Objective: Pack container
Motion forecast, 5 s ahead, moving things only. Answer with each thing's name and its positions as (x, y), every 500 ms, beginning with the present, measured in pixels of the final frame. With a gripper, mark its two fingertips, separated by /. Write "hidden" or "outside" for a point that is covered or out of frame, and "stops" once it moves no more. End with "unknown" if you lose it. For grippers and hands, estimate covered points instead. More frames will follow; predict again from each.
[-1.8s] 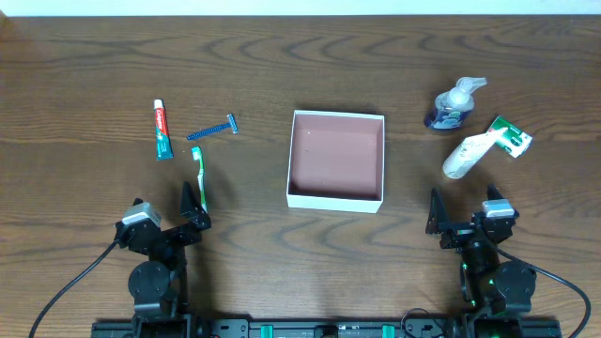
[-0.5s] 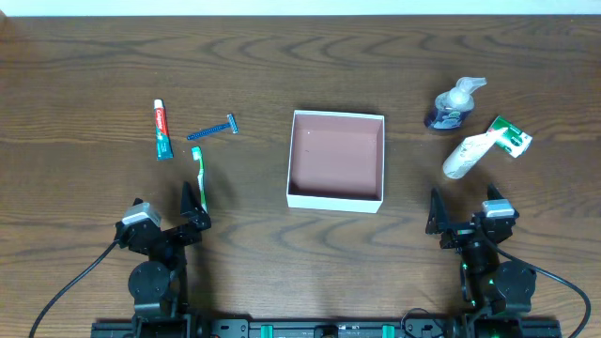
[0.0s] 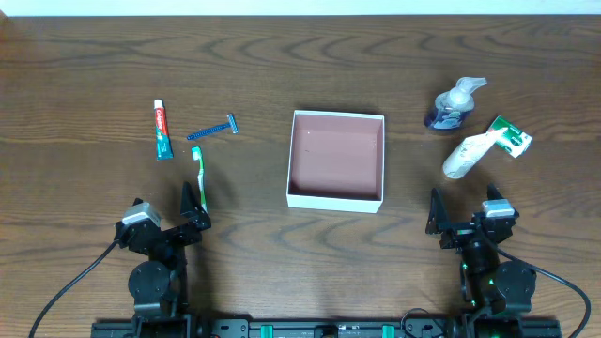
robot's right gripper: (437, 190)/(488, 186) (437, 190)/(488, 186) (437, 190)/(488, 186) (437, 190)/(488, 186) (437, 190)/(488, 186) (432, 187)/(484, 175) (440, 113)/(493, 104) (446, 103)/(488, 120) (472, 108)/(506, 141) (473, 123)/(490, 139) (479, 134)/(479, 134)

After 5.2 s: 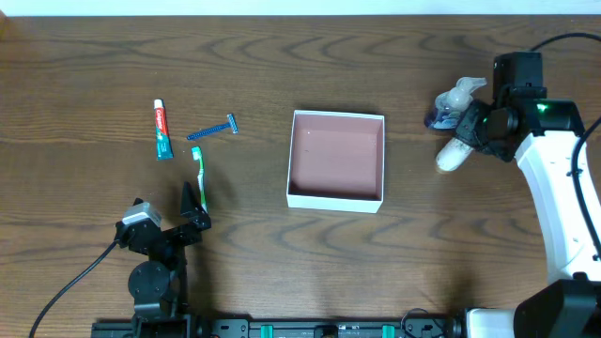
white cosmetic tube: (465, 145) (442, 117) (382, 107) (319, 113) (315, 120) (313, 116) (310, 117) (307, 117) stops
robot's right gripper: (473, 134)/(473, 134) (454, 126)/(454, 126) (381, 96)/(381, 96) (330, 106)/(330, 106) (324, 111)/(324, 111) (322, 108)/(322, 108) (321, 107)/(321, 107) (300, 111)/(323, 107) (311, 109)/(313, 109) (310, 111)/(310, 111) (294, 108)/(318, 114)

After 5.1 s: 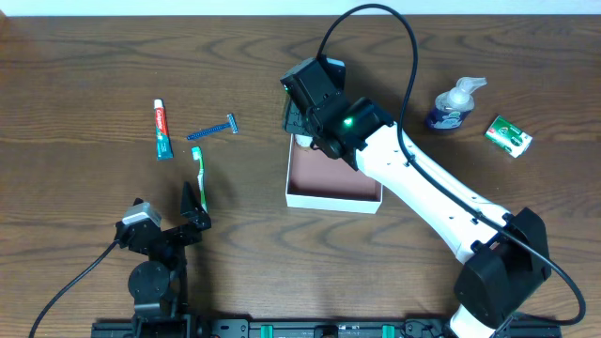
blue pump soap bottle: (454, 105) (454, 105) (454, 105) (454, 105) (454, 105) (455, 104) (455, 104) (451, 104) (445, 106) (414, 111) (378, 116)
robot's right gripper: (291, 107)/(321, 114) (291, 106)/(329, 111) (379, 96)/(428, 108) (451, 86)/(495, 110) (460, 85)/(498, 113) (451, 72)/(486, 97) (452, 64)/(485, 86) (450, 75)/(469, 86) (457, 77)/(462, 80) (438, 72)/(444, 73) (368, 64)/(374, 61)

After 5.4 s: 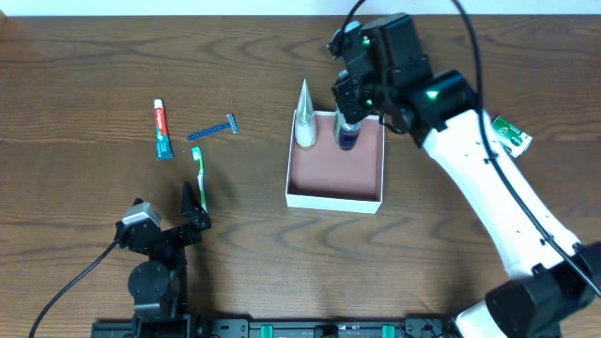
blue pump soap bottle: (348, 121) (337, 123) (329, 124) (327, 127) stops
robot's right gripper: (338, 88)/(345, 84) (330, 91)/(336, 88) (316, 92)/(322, 89) (317, 104)/(323, 102) (311, 104)/(328, 97) (310, 102)/(329, 93) (338, 87)/(361, 80) (359, 117)/(361, 117) (350, 117)/(351, 117) (342, 116)/(345, 116) (338, 110)/(342, 110)

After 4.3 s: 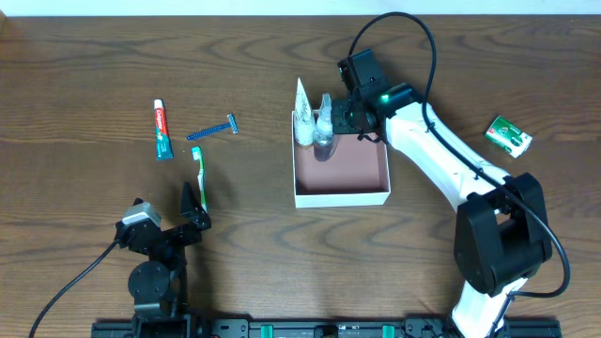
green and white soap bar pack: (508, 136) (508, 136) (508, 136) (508, 136) hidden (508, 136) (508, 136) (508, 136) (508, 136) (506, 131) (496, 134)
robot's right gripper: (346, 118)/(348, 118) (340, 113)/(343, 113) (336, 110)/(347, 109) (349, 101)/(372, 100) (412, 98)/(443, 103) (493, 108)/(528, 135) (517, 104)/(548, 142) (503, 115)/(530, 151) (500, 124)/(518, 161) (507, 108)/(520, 147) (504, 108)/(517, 146)

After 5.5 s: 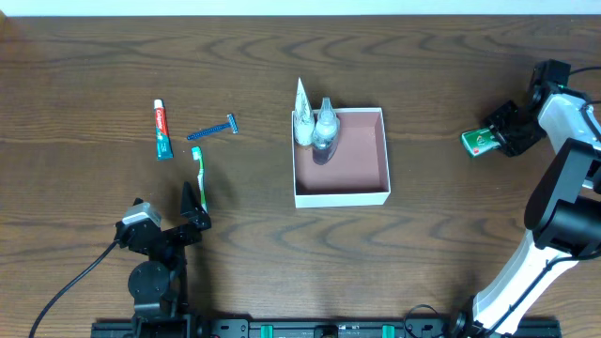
green and white soap bar pack: (483, 140) (472, 155) (467, 159) (467, 141) (450, 108) (378, 128) (337, 142) (323, 156) (316, 166) (309, 172) (303, 178)
white box with pink interior: (341, 158) (341, 158) (341, 158) (341, 158) (341, 158) (341, 158) (341, 158) (341, 158) (338, 160) (334, 162) (330, 165)
robot's right gripper: (486, 131)/(499, 148) (463, 150)/(486, 170) (465, 161)/(475, 168) (461, 143)/(472, 151) (448, 83)/(463, 87) (358, 116)/(374, 114) (327, 149)/(342, 143) (322, 164)/(333, 153) (311, 177)/(318, 161) (307, 187)/(310, 170) (303, 190)/(309, 161)

